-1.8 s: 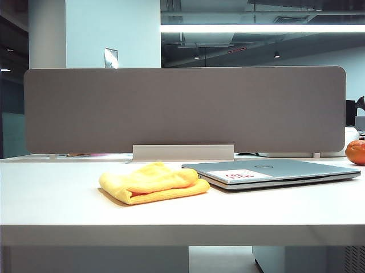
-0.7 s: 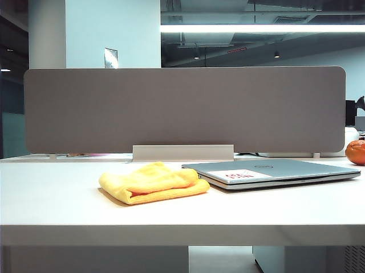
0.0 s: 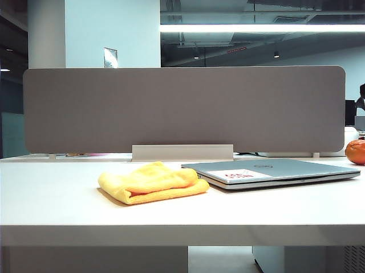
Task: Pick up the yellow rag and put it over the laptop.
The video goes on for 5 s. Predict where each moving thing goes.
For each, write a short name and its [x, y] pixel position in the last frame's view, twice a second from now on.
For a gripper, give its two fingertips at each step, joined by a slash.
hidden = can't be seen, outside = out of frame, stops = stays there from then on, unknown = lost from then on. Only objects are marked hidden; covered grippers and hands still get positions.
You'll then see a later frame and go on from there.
yellow rag: [153, 183] [153, 183] [153, 183] [153, 183] [153, 183] [156, 182] [174, 172] [202, 126] [244, 108] [257, 154] [253, 161]
robot's left gripper: outside outside [11, 61]/[12, 60] [86, 128]/[89, 126] [97, 173]/[117, 160] [99, 191]/[120, 178] [144, 152]/[145, 150] [182, 61]/[183, 60] [238, 74]/[239, 73] [237, 133]/[238, 132] [207, 158]/[219, 154]

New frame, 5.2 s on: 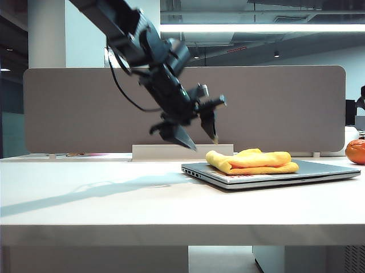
robot's left gripper: [197, 150]/[216, 144] [167, 108]/[181, 105] [119, 64]/[120, 64] [99, 60]/[100, 60] [61, 47]/[62, 47] [12, 63]/[13, 63] outside outside outside outside outside

